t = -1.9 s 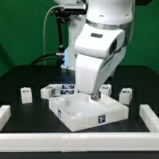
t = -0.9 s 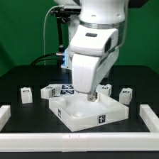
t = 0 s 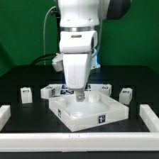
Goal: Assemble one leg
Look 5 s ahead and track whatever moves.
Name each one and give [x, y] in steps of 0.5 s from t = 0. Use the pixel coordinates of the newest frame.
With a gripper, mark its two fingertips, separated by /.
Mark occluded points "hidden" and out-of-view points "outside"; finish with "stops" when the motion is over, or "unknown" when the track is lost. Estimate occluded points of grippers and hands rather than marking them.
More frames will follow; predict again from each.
white square tabletop: [87, 111] [87, 111] [87, 111] [87, 111] [88, 111] [87, 111] [85, 112] [83, 115] [78, 115] [81, 117] [98, 118]
gripper: [80, 99]/[84, 90] [81, 100]/[77, 91] [77, 100]/[70, 91] [79, 103]/[71, 93] [74, 103]/[69, 97] [72, 101]/[71, 99] [72, 101]/[71, 100] [74, 105]/[74, 104] [72, 105]/[72, 104] [80, 106]/[80, 105] [92, 107]/[92, 106]

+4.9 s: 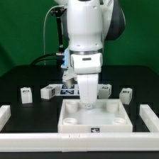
white square tabletop: [94, 118] [115, 121] stops
gripper: [88, 107]/[88, 106] [105, 109]/[105, 108] [106, 111]/[105, 109] [107, 114]/[104, 105] [107, 115]/[104, 105] [106, 98]/[106, 90] [103, 96]/[110, 89] [100, 95]/[120, 91] [113, 92]/[136, 91] [115, 91]/[137, 91] [111, 91]/[133, 91]

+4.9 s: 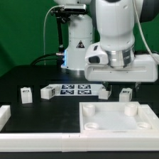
white table leg with tags: [126, 96] [126, 96] [126, 96] [126, 96] [125, 95] [125, 93] [125, 83] [127, 78] [132, 76] [137, 74] [140, 79]
gripper: [111, 91]/[133, 91] [111, 89]/[132, 90] [115, 91]/[136, 92] [114, 94]/[135, 95] [121, 94]/[130, 94] [121, 94]/[130, 94] [120, 84]/[130, 85] [122, 78]/[131, 78] [121, 84]/[131, 83] [130, 74]/[141, 73] [132, 77]/[143, 76]

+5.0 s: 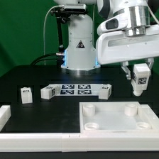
white table leg with tags: [140, 79] [146, 88] [147, 94] [145, 102] [148, 105] [144, 109] [142, 111] stops
gripper: [132, 77]/[143, 76] [138, 88]/[150, 86] [138, 94]/[150, 92] [136, 104]/[148, 102] [139, 104]/[151, 102] [135, 109]/[147, 107] [132, 112]/[144, 110] [125, 112]/[151, 109] [124, 108]/[151, 105] [126, 102]/[154, 98] [127, 105]/[154, 98]

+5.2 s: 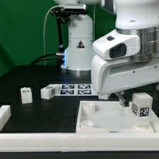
gripper: [127, 105]/[154, 98] [134, 104]/[147, 101] [134, 103]/[148, 103] [142, 102]/[152, 105] [136, 102]/outside [130, 108]/outside [130, 109]/[152, 104] [136, 108]/[148, 105] [137, 106]/[151, 107] [139, 105]/[151, 108] [133, 107]/outside

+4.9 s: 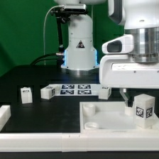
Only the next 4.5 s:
gripper: [133, 106]/outside [134, 109]/outside [136, 109]/[155, 104] [140, 107]/[152, 106] [140, 106]/[154, 108] [133, 106]/[158, 108] [133, 109]/[157, 105] [138, 109]/[150, 102] [141, 107]/[147, 104] [140, 107]/[153, 107]

